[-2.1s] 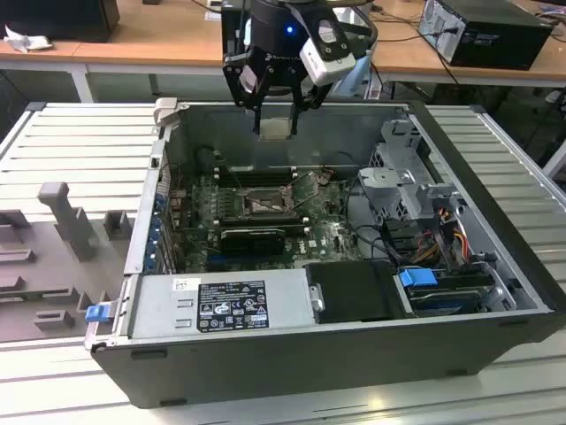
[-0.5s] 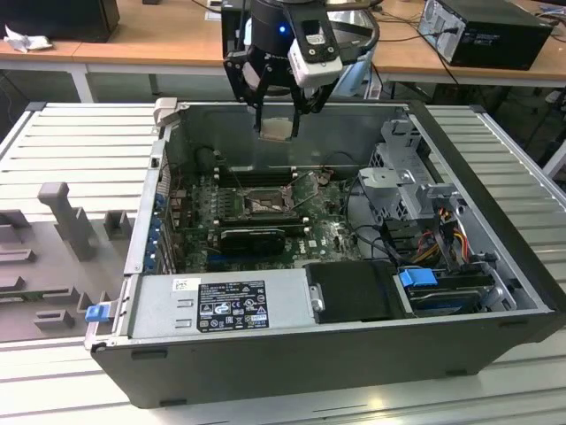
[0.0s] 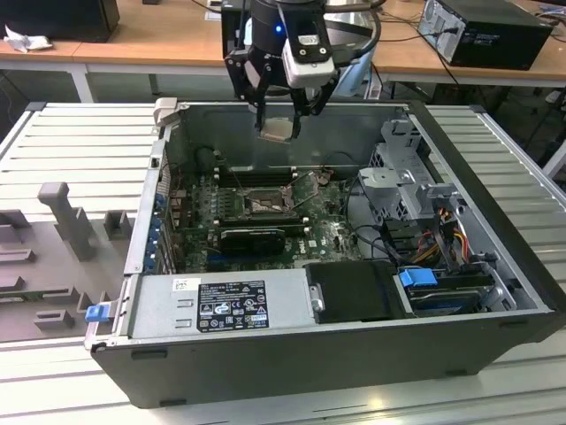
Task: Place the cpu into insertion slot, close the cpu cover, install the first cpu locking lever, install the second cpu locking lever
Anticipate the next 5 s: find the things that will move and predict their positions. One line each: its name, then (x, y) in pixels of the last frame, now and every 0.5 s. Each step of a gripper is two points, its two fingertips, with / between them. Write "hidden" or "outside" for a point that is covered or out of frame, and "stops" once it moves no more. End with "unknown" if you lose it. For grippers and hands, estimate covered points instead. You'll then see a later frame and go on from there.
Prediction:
gripper: (293, 135)/(263, 129) (293, 136)/(265, 129) (294, 137)/(266, 128) (294, 138)/(267, 128) (295, 139)/(268, 128) (295, 140)/(270, 128) (295, 141)/(272, 128) (295, 142)/(273, 128) (295, 143)/(275, 128) stops

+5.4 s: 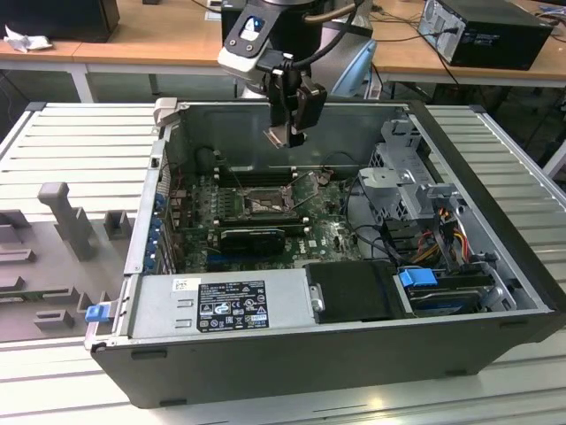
square silver cpu: (286, 135) (286, 136) (287, 137) (287, 138) (283, 140) (281, 144) (281, 147) (280, 153) (280, 158) (279, 163) (278, 169)
gripper: (293, 146)/(279, 129) (293, 147)/(281, 129) (291, 148)/(284, 130) (289, 150)/(284, 131) (284, 152)/(280, 133) (284, 156)/(279, 137) (283, 159)/(279, 140) (282, 165)/(278, 146) (282, 170)/(278, 152) (281, 175)/(277, 156) (280, 181)/(276, 162)

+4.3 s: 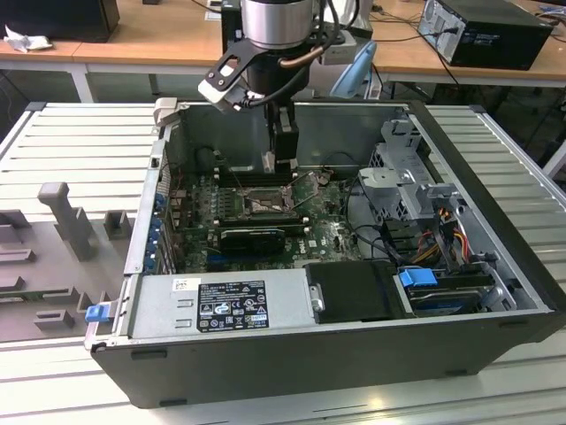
square silver cpu: (279, 161) (278, 167) (277, 172) (276, 177) (275, 182) (274, 187) (274, 188) (273, 190) (272, 192) (271, 194) (270, 196)
gripper: (281, 174)/(277, 155) (281, 178)/(277, 159) (279, 184)/(275, 165) (278, 189)/(274, 171) (277, 193)/(273, 175) (276, 198)/(273, 179) (276, 200)/(272, 181) (275, 202)/(272, 183) (274, 202)/(270, 184) (271, 204)/(268, 186) (270, 206)/(267, 188)

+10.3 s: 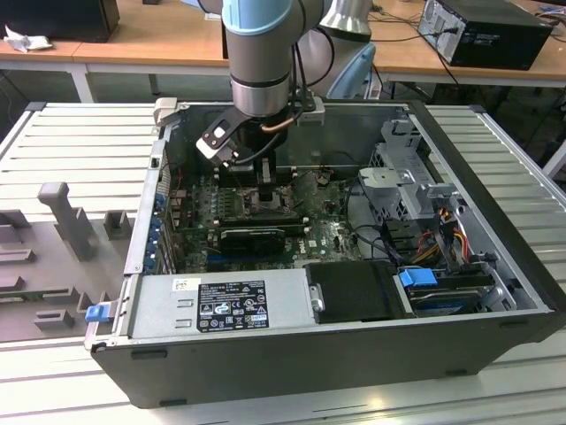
gripper: (266, 201)/(265, 195) (266, 198)/(266, 197) (266, 197)/(266, 197) (266, 196)/(266, 196) (268, 195)/(268, 195) (278, 194)/(278, 194) (278, 190)/(278, 190) (279, 182)/(279, 181) (279, 178)/(279, 177) stops

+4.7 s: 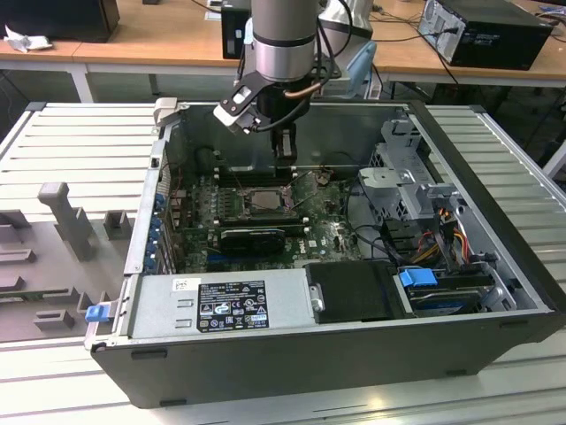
gripper: (282, 177)/(282, 177) (284, 176)/(284, 175) (296, 176)/(296, 176) (308, 177)/(308, 177) (314, 178)/(314, 178) (318, 178)/(318, 178) (323, 179)/(323, 179) (327, 180)/(327, 179) (326, 183)/(326, 183) (323, 183)/(323, 183) (315, 183)/(315, 183)

